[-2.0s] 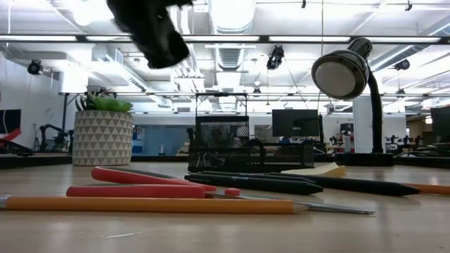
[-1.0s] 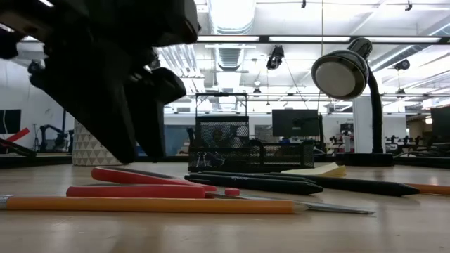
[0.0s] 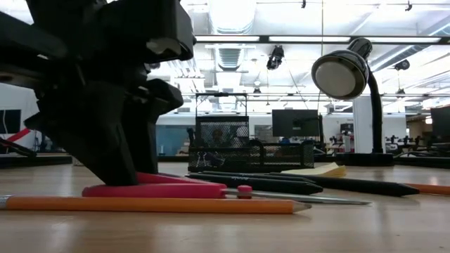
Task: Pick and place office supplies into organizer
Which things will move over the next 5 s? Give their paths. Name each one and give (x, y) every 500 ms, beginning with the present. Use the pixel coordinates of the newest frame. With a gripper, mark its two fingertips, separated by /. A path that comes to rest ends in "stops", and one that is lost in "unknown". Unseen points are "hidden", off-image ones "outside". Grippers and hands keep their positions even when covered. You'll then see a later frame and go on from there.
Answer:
red-handled scissors: (206, 190) (200, 173) (201, 136) (201, 99) (203, 94) (212, 108) (207, 116) stops
robot's left gripper: (155, 190)/(141, 196) (154, 156)/(152, 157) (185, 43)/(185, 44) (186, 54)/(186, 54) (198, 78)/(198, 78) (207, 89)/(204, 91) (202, 88)/(194, 96) (180, 53)/(168, 55) (96, 79)/(64, 62) (8, 117)/(1, 92) outside
robot's right gripper: outside outside outside outside outside outside outside outside outside (358, 125)/(372, 139) (319, 166)/(320, 167)

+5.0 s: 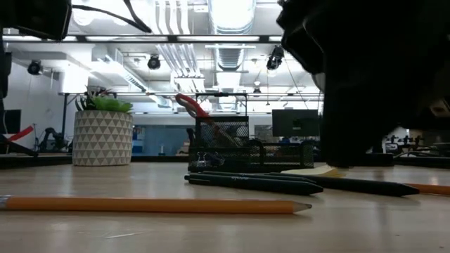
orange pencil: (150, 204) (150, 204) (149, 204) (149, 196) (149, 186) (146, 174) (143, 174) (141, 173) (139, 170) (127, 122) (142, 55)
robot's left gripper: outside (1, 104)/(3, 66) (1, 108)/(3, 71) (2, 111)/(3, 75) outside/(1, 82) (9, 68)/outside outside outside outside outside (102, 7)/(102, 7)
robot's right gripper: (319, 166)/(320, 167) (280, 203)/(281, 204) (282, 192)/(284, 193) (292, 195)/(293, 196) (290, 202)/(291, 203) (290, 206)/(291, 206) (284, 211)/(285, 212) (285, 212)/(286, 213) (285, 213)/(286, 214) (275, 177)/(276, 178) (293, 101)/(294, 102)

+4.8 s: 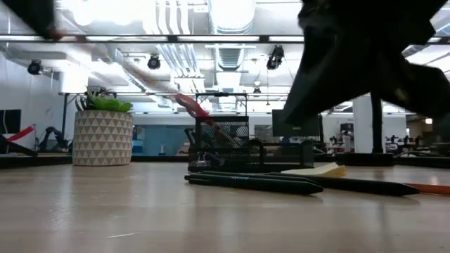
orange pencil: (116, 65) (180, 39) (192, 91) (207, 96) (210, 102) (210, 115) (210, 124) stops
robot's left gripper: (53, 39)/(52, 39) (146, 24)/(146, 24) (157, 68)/(157, 68) (188, 67)/(187, 67) (184, 68)/(183, 68) (182, 74)/(181, 74) (186, 72)/(177, 75) (184, 53)/(174, 57) (151, 23)/(141, 14) outside outside
robot's right gripper: (283, 122)/(284, 122) (297, 94)/(297, 94) (298, 94)/(299, 95) (301, 99)/(302, 99) (303, 102)/(303, 102) (306, 106)/(307, 107) (303, 107)/(304, 107) (316, 117)/(317, 118) (364, 138)/(369, 143) outside outside

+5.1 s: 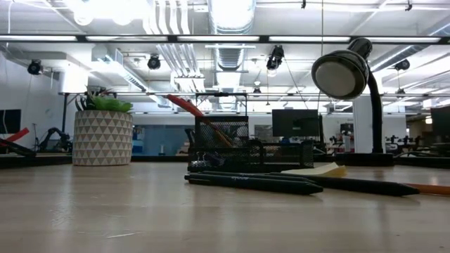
orange pencil: (418, 188) (418, 188) (418, 188) (418, 188) (418, 188) (418, 188) (418, 188) (418, 188) (414, 187) (404, 184) (398, 183)
robot's left gripper: outside (222, 2)/outside outside outside outside outside outside outside outside outside outside

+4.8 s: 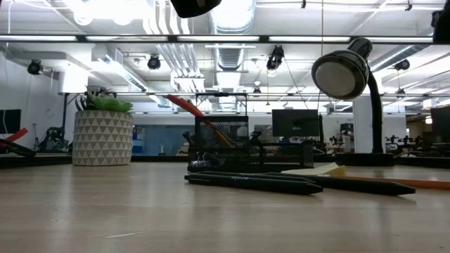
orange pencil: (398, 183) (398, 183) (397, 182) (397, 182) (394, 173) (390, 161) (391, 167) (396, 180) stops
robot's left gripper: outside (218, 16)/(217, 9) (224, 10)/(223, 2) (229, 4)/outside (229, 5)/outside outside (285, 80)/(285, 73) (303, 103)/(304, 98) (302, 105)/(305, 99) (301, 107)/(304, 100) (298, 111)/(302, 104)

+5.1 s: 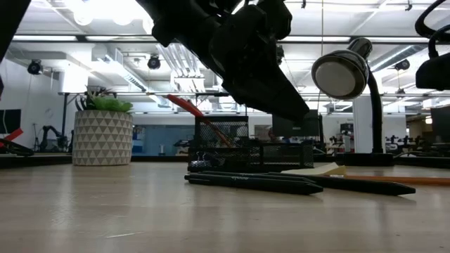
orange pencil: (397, 180) (397, 180) (398, 171) (398, 158) stops
robot's left gripper: (297, 111)/(301, 105) (296, 114)/(300, 107) (296, 114)/(299, 108) (295, 114)/(299, 108) (313, 136)/(318, 132) (325, 132)/(330, 130) (335, 133)/(339, 130) (335, 138)/(339, 136) (336, 136)/(337, 136) (328, 159)/(329, 159) (336, 146)/(338, 145)

